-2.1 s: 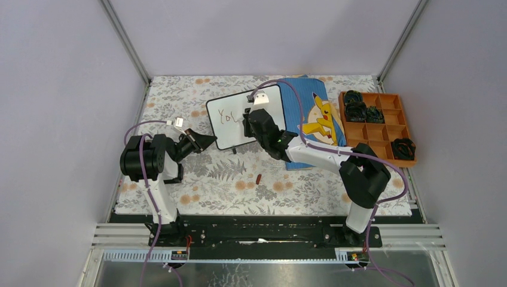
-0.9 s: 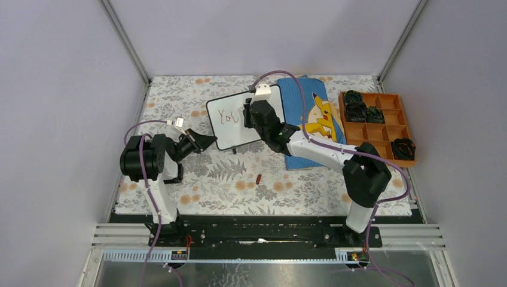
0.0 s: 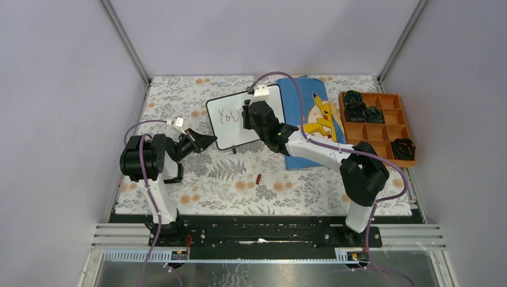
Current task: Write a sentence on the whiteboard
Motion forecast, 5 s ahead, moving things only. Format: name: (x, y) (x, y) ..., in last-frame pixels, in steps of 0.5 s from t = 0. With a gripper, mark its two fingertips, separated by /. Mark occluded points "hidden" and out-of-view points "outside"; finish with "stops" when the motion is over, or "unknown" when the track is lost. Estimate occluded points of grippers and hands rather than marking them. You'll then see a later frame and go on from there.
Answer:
white marker pen: (245, 113) (246, 116) (246, 118) (249, 114) (259, 119) (264, 121) (265, 124) (267, 125) (271, 125) (275, 125) (283, 127)
robot's left gripper: (215, 134)/(215, 134) (215, 134)/(215, 134) (215, 134)/(215, 134) (215, 134)/(215, 134) (216, 135)/(219, 134) (220, 133)/(220, 133) (218, 137)/(220, 137) (216, 142)/(221, 141) (185, 131)/(199, 123) (167, 143)/(179, 127) (227, 165)/(242, 159)
robot's right gripper: (244, 113)/(246, 113) (245, 115)/(247, 115) (245, 117)/(248, 117) (248, 114)/(251, 113) (259, 116)/(261, 116) (265, 120)/(267, 120) (264, 123)/(266, 123) (265, 123)/(267, 123) (267, 122)/(269, 122) (276, 124)/(278, 124) (291, 132)/(293, 132)

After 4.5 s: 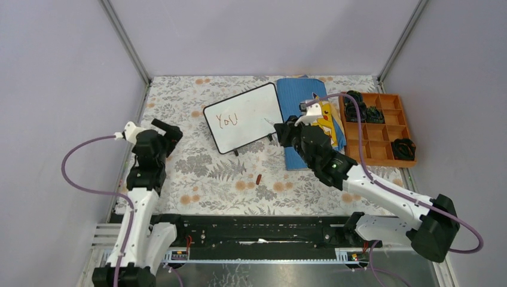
black-framed whiteboard: (244, 118) (244, 118) (244, 118) (244, 118) (244, 118) (243, 122) (245, 131) (249, 136) stops
white marker pen: (275, 125) (283, 128) (292, 130) (299, 132) (299, 132) (299, 132) (298, 133) (298, 133) (300, 132) (298, 133) (294, 134)
robot's left gripper: (167, 143)/(179, 127) (227, 165)/(243, 159) (229, 161)/(239, 157) (234, 157)/(242, 154) (235, 153)/(238, 152) (234, 155)/(235, 155) (237, 167)/(238, 167) (234, 175)/(243, 172) (229, 169)/(248, 166) (194, 142)/(217, 138) (184, 132)/(199, 124)
robot's right gripper: (276, 124)/(278, 124) (291, 132)/(293, 132) (298, 130)/(300, 130) (300, 131)/(302, 130) (300, 131)/(302, 131) (300, 131)/(302, 131) (299, 132)/(301, 132) (299, 132)/(301, 132) (301, 131)/(304, 131) (301, 131)/(303, 131) (296, 133)/(298, 133)

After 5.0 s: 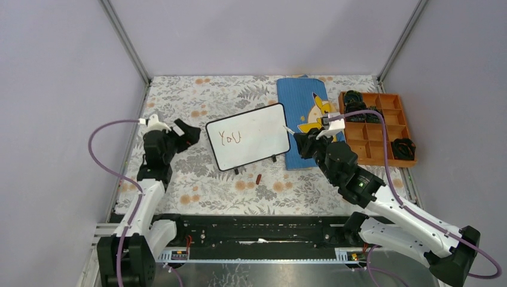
white marker pen: (294, 134) (290, 135) (288, 136) (284, 138) (276, 140) (268, 136) (266, 135) (265, 134) (265, 134) (263, 133) (261, 131)
robot's left gripper: (187, 135)/(201, 128) (204, 133)/(214, 132) (210, 132)/(215, 133) (212, 136)/(216, 136) (213, 141)/(216, 141) (214, 141)/(216, 141) (216, 142)/(217, 142) (216, 144)/(219, 145) stops
robot's right gripper: (296, 133)/(298, 133) (292, 135)/(294, 134) (291, 135)/(293, 135) (285, 138)/(287, 137) (278, 139)/(280, 138) (271, 135)/(273, 135) (268, 134)/(270, 134) (267, 134)/(269, 133) (267, 132)/(269, 131) (263, 136)/(265, 135) (260, 130)/(263, 129)

